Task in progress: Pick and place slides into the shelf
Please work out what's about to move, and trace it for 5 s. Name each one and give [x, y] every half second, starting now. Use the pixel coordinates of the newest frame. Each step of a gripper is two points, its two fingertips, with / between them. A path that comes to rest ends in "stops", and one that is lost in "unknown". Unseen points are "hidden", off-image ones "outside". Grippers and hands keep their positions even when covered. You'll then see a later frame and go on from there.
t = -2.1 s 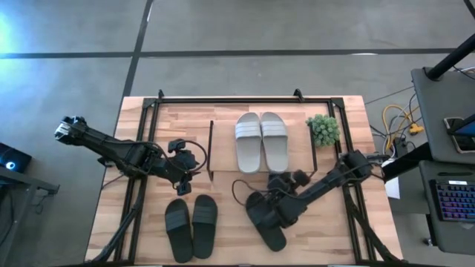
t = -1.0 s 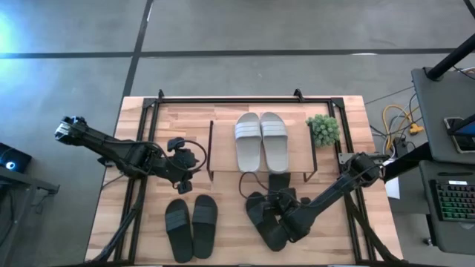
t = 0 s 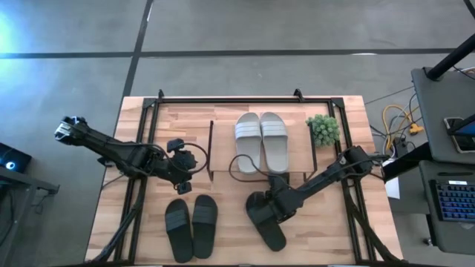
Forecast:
black slide sandal: [279, 184] [280, 185] [281, 187] [280, 188] [276, 189] [271, 191] [268, 191] [266, 191] stops
robot's right gripper: [272, 195]/[277, 195] [274, 192]/[280, 192] [288, 203]/[295, 202] [290, 200]/[297, 199] [288, 200]/[292, 200] [280, 200]/[284, 200] [274, 209]/[278, 210] [265, 201]/[268, 201] [256, 194]/[260, 193] [251, 201]/[257, 199] [261, 202]/[270, 200]

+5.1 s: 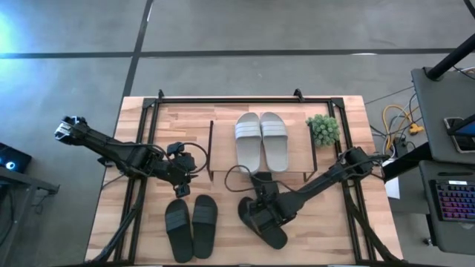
black slide sandal: [265, 188] [266, 191] [272, 196] [279, 195] [281, 194] [284, 194] [284, 194] [282, 194] [280, 190] [280, 185] [280, 182]
black slide sandal: [263, 223] [263, 223] [260, 226] [255, 230] [255, 230] [255, 230] [255, 230] [255, 230] [256, 228] stops
robot's right gripper: [260, 202]/[269, 200] [269, 202]/[274, 202] [264, 212]/[268, 212] [265, 205]/[271, 205] [286, 194]/[292, 194] [283, 208]/[289, 208] [293, 227]/[296, 227] [285, 222]/[287, 221] [278, 204]/[281, 203] [277, 209]/[279, 209] [262, 194]/[264, 194]

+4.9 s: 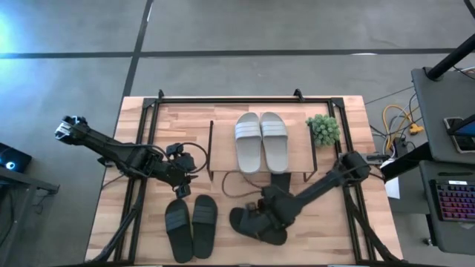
black slide sandal: [280, 183] [281, 179] [285, 178] [287, 177] [288, 177] [289, 177] [289, 177] [290, 176] stops
robot's right gripper: [262, 200]/[264, 200] [267, 192]/[270, 192] [276, 188]/[278, 188] [275, 181]/[278, 181] [276, 177]/[278, 177] [279, 190]/[281, 189] [301, 186]/[304, 185] [285, 191]/[287, 191] [279, 185]/[281, 185] [300, 190]/[302, 190] [294, 191]/[296, 191]

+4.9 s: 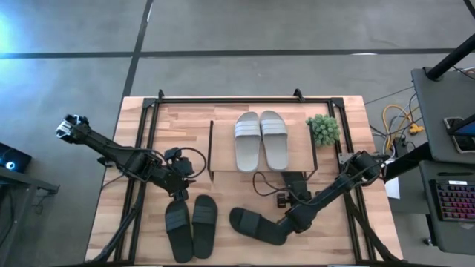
black slide sandal: [293, 175] [295, 171] [294, 170] [294, 170] [294, 164] stops
robot's right gripper: [297, 192]/[300, 192] [292, 190]/[295, 190] [296, 205]/[298, 204] [296, 209]/[299, 209] [294, 196]/[296, 196] [293, 190]/[295, 190] [282, 211]/[284, 210] [260, 227]/[264, 225] [252, 227]/[261, 224] [247, 224]/[256, 223] [250, 221]/[252, 221]

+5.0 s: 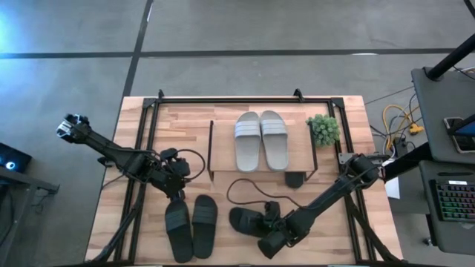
black slide sandal: [258, 225] [278, 210] [283, 209] [288, 208] [289, 205] stops
robot's right gripper: [250, 221]/[252, 221] [268, 206]/[268, 206] [275, 207]/[276, 207] [278, 213]/[288, 212] [304, 210]/[313, 208] [315, 218]/[315, 218] [301, 225]/[301, 225] [310, 210]/[310, 210] [299, 199]/[299, 199] [304, 207]/[305, 207] [318, 229]/[318, 229]

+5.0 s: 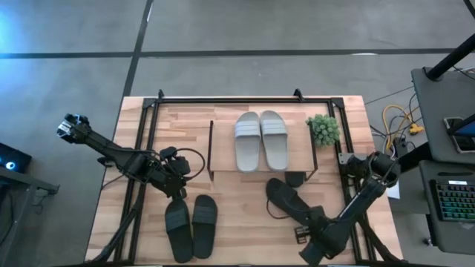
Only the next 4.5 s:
black slide sandal: [289, 202] [284, 197] [273, 193] [270, 188] [270, 183] [269, 174] [269, 164] stops
robot's right gripper: [318, 229]/[318, 229] [309, 220]/[309, 220] [283, 212]/[283, 212] [271, 213]/[271, 213] [271, 211]/[271, 211] [266, 203]/[266, 203] [268, 191]/[268, 191] [274, 196]/[274, 195] [273, 207]/[273, 207] [268, 190]/[268, 190]

